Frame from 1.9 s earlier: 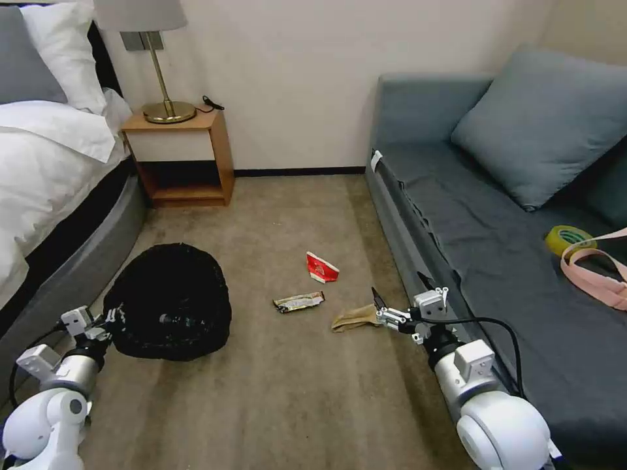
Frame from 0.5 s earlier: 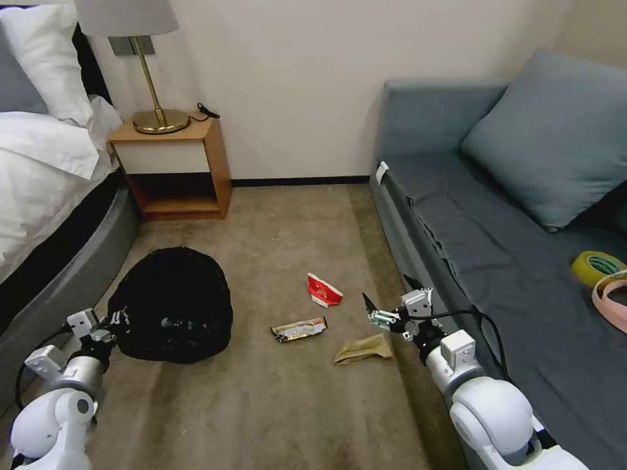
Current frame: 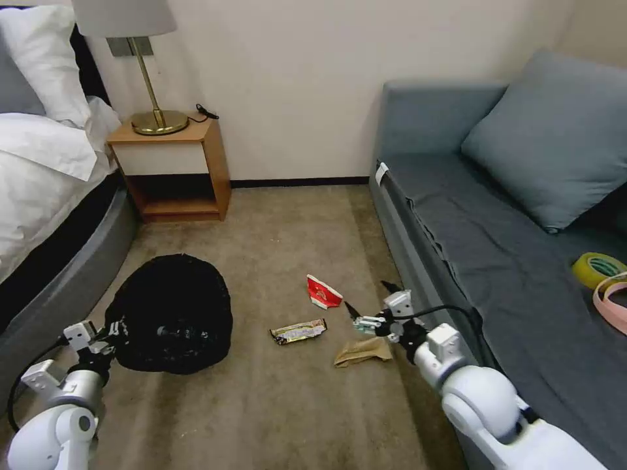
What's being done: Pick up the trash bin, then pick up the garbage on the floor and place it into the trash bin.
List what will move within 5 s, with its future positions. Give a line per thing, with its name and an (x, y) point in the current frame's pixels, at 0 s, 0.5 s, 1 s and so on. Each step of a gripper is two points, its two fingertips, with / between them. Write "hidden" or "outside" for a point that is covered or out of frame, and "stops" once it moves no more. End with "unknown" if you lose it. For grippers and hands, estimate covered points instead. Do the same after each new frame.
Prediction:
trash bin with black liner: (170, 314) (167, 311) (164, 308) (161, 308) (164, 313) (161, 313) (160, 313) (158, 313) (167, 314) (191, 318) (209, 318)
brown paper bag: (363, 352) (364, 354) (364, 356) (364, 357) (364, 357) (365, 358) (365, 359) (365, 360) (374, 344) (369, 279) (315, 255)
robot's left gripper: (124, 311)/(125, 311) (121, 303)/(122, 302) (122, 306)/(123, 306) (115, 305)/(116, 304) (119, 311)/(121, 310) (114, 311)/(116, 311) (109, 312)/(110, 311) (108, 311)/(109, 310) (118, 313)/(119, 313) (148, 314)/(149, 314) (176, 307)/(177, 307)
robot's right gripper: (384, 284)/(347, 305) (361, 292)/(329, 314) (351, 317)/(339, 348) (369, 348)/(369, 378) (368, 336)/(366, 364) (352, 339)/(349, 368) (352, 345)/(350, 369) (353, 354)/(352, 362) (363, 349)/(363, 349) (367, 269)/(367, 269) (304, 226)/(304, 226)

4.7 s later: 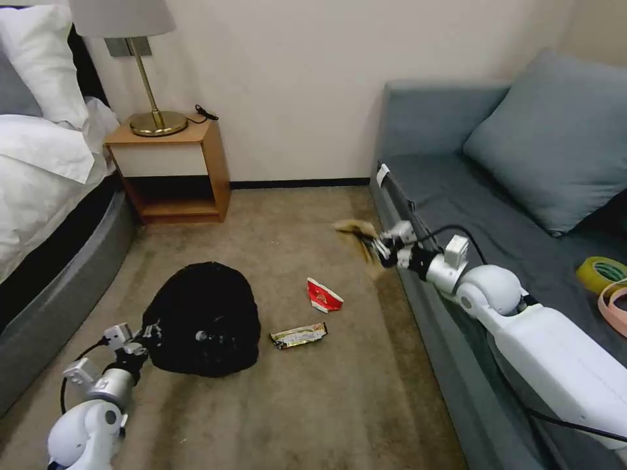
trash bin with black liner: (203, 320) (213, 317) (224, 313) (224, 307) (224, 303) (224, 302) (224, 302) (223, 303) (212, 302) (200, 301) (189, 301)
brown paper bag: (362, 243) (283, 263) (205, 284) (192, 294) (207, 286) (211, 292) (212, 303) (213, 313) (201, 313) (189, 313) (177, 314)
robot's left gripper: (163, 315)/(164, 315) (181, 304)/(182, 304) (185, 303)/(187, 303) (184, 301)/(185, 301) (183, 297)/(184, 296) (181, 296)/(182, 295) (184, 297)/(185, 297) (180, 297)/(181, 297) (165, 294)/(166, 293) (156, 298)/(158, 298) (143, 298)/(144, 298)
robot's right gripper: (356, 231)/(356, 231) (267, 247)/(267, 248) (210, 264)/(210, 265) (184, 287)/(184, 287) (207, 276)/(195, 294) (228, 262)/(203, 298) (228, 263)/(217, 306) (300, 210)/(274, 245) (419, 227)/(375, 240) (436, 263)/(388, 274) (433, 266)/(385, 279)

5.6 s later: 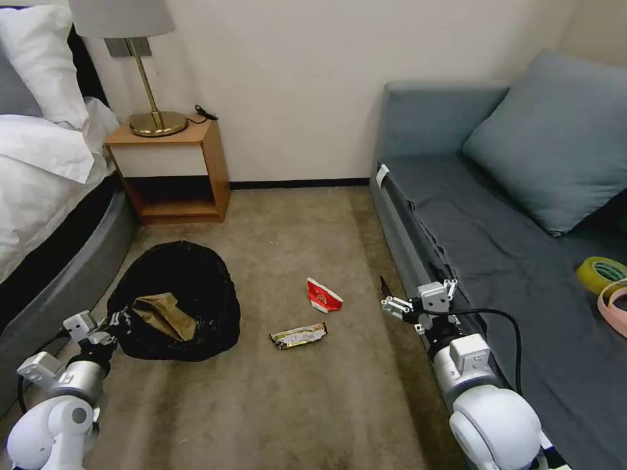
trash bin with black liner: (175, 302) (172, 302) (167, 300) (161, 298) (157, 300) (155, 305) (154, 310) (157, 314) (162, 310) (153, 313) (144, 317)
brown paper bag: (166, 315) (163, 314) (157, 313) (150, 312) (147, 314) (145, 319) (143, 323) (147, 327) (151, 322) (143, 326) (134, 329)
yellow and black snack wrapper: (299, 336) (299, 336) (299, 341) (299, 346) (299, 354) (298, 365) (298, 373) stops
red and white paper carton: (323, 296) (323, 296) (324, 300) (324, 304) (325, 311) (325, 320) (325, 327) stops
robot's left gripper: (128, 302)/(129, 301) (126, 302)/(127, 301) (120, 301)/(121, 300) (111, 300)/(112, 299) (107, 301)/(109, 300) (106, 304)/(108, 303) (106, 311)/(107, 310) (112, 311)/(114, 311) (111, 303)/(113, 303) (106, 310)/(108, 309) (95, 315)/(97, 314)
robot's right gripper: (431, 267)/(383, 280) (431, 267)/(382, 280) (428, 268)/(380, 280) (420, 270)/(373, 282) (411, 271)/(366, 285) (407, 272)/(363, 286) (377, 269)/(342, 292) (321, 298)/(306, 332) (311, 318)/(309, 351) (300, 340)/(293, 373) (289, 357)/(281, 391)

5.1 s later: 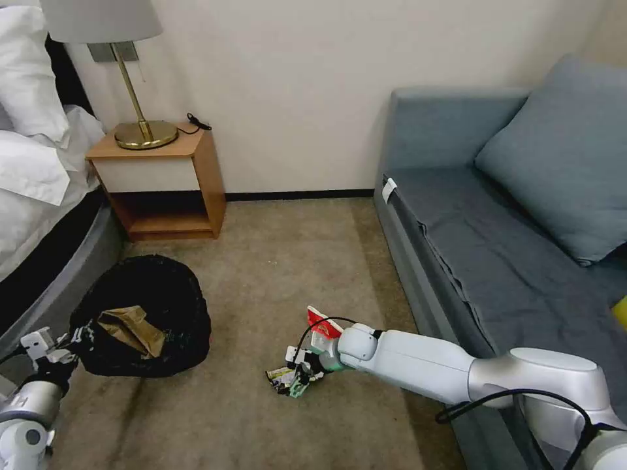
trash bin with black liner: (142, 317) (141, 318) (141, 318) (143, 317) (143, 318) (145, 318) (146, 319) (148, 319) (153, 320) (163, 321) (172, 322)
brown paper bag: (132, 330) (132, 331) (131, 331) (134, 331) (134, 332) (135, 331) (137, 331) (138, 332) (143, 333) (153, 334) (163, 335)
yellow and black snack wrapper: (298, 373) (298, 373) (298, 373) (298, 373) (297, 371) (297, 371) (295, 371) (295, 364) (275, 342) (221, 305) (168, 267)
robot's left gripper: (94, 315)/(95, 314) (92, 316)/(94, 316) (91, 317)/(93, 316) (95, 316)/(96, 315) (95, 317)/(97, 316) (98, 316)/(99, 315) (99, 317)/(100, 316) (99, 318)/(100, 317) (103, 317)/(104, 316) (113, 319)/(114, 319) (130, 322)/(131, 321)
robot's right gripper: (289, 358)/(281, 393) (291, 365)/(283, 399) (299, 355)/(290, 387) (300, 363)/(291, 396) (308, 353)/(298, 384) (309, 356)/(298, 386) (306, 362)/(299, 380) (305, 368)/(305, 370) (301, 348)/(301, 348) (300, 276)/(299, 276) (220, 255)/(220, 255)

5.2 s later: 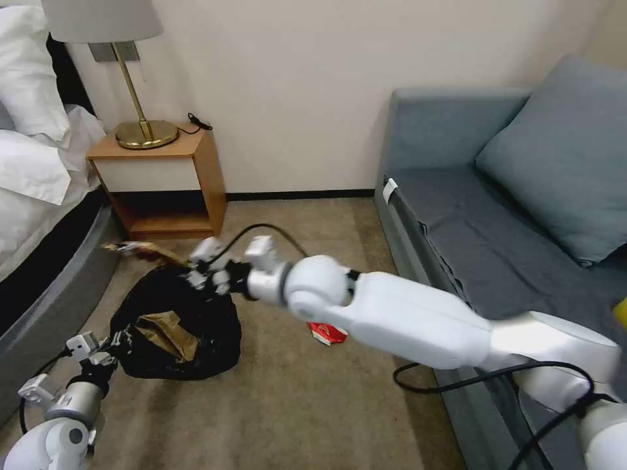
trash bin with black liner: (176, 322) (183, 317) (181, 315) (183, 318) (163, 321) (147, 322) (146, 323) (145, 324) stops
brown paper bag: (168, 335) (173, 332) (172, 329) (172, 332) (152, 336) (138, 337) (137, 338) stops
yellow and black snack wrapper: (147, 253) (138, 297) (168, 299) (180, 331) (165, 335) (154, 335) (152, 336) stops
robot's left gripper: (131, 320)/(133, 320) (137, 317)/(138, 316) (136, 315)/(137, 315) (136, 318)/(138, 317) (115, 322)/(117, 321) (100, 323)/(101, 322) (95, 324)/(97, 323) (97, 325)/(99, 324) (94, 328)/(95, 327) stops
robot's right gripper: (179, 270)/(179, 270) (162, 309)/(161, 309) (190, 310)/(187, 313) (201, 296)/(185, 320) (291, 259)/(271, 288) (318, 304)/(303, 328) (338, 320)/(324, 343) (335, 326)/(320, 349) (332, 331)/(317, 354) (329, 335)/(319, 349) (328, 339)/(324, 345)

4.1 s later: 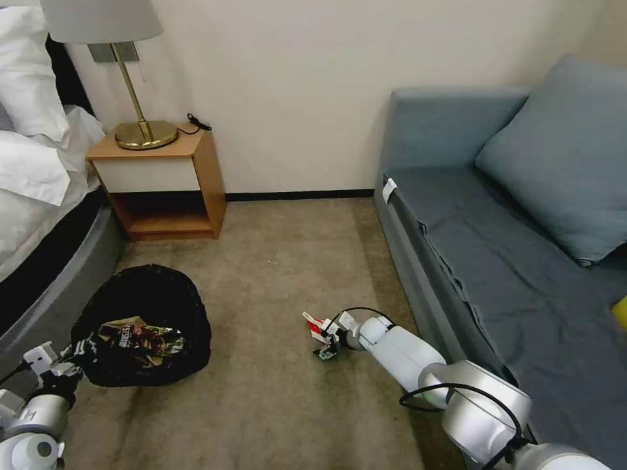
trash bin with black liner: (142, 326) (142, 326) (142, 326) (146, 324) (156, 323) (164, 322) (170, 322) (176, 321) (180, 321) (184, 321) (188, 324)
brown paper bag: (134, 341) (134, 341) (133, 341) (137, 339) (147, 338) (154, 337) (160, 336) (165, 336) (170, 336) (174, 336) (177, 338)
yellow and black snack wrapper: (150, 339) (149, 339) (149, 339) (153, 337) (162, 336) (169, 335) (176, 334) (181, 333) (185, 332) (189, 331) (191, 333)
red and white paper carton: (320, 329) (318, 329) (316, 330) (323, 325) (318, 295) (263, 291) (195, 294) (162, 300) (179, 309) (197, 319) (208, 327)
robot's left gripper: (94, 328)/(95, 327) (92, 328)/(94, 327) (93, 328)/(94, 328) (96, 327)/(97, 326) (107, 324)/(108, 323) (127, 320)/(129, 320) (134, 319)/(136, 318) (131, 323)/(132, 322) (135, 320)/(136, 320) (138, 320)/(139, 319) (143, 330)/(145, 329)
robot's right gripper: (331, 332)/(317, 353) (329, 335)/(320, 348) (328, 340)/(325, 345) (331, 338)/(331, 338) (328, 312)/(328, 312) (297, 245)/(297, 245) (197, 263)/(197, 263) (173, 316)/(173, 316) (189, 311)/(185, 318) (199, 300)/(183, 329) (199, 260)/(176, 300)

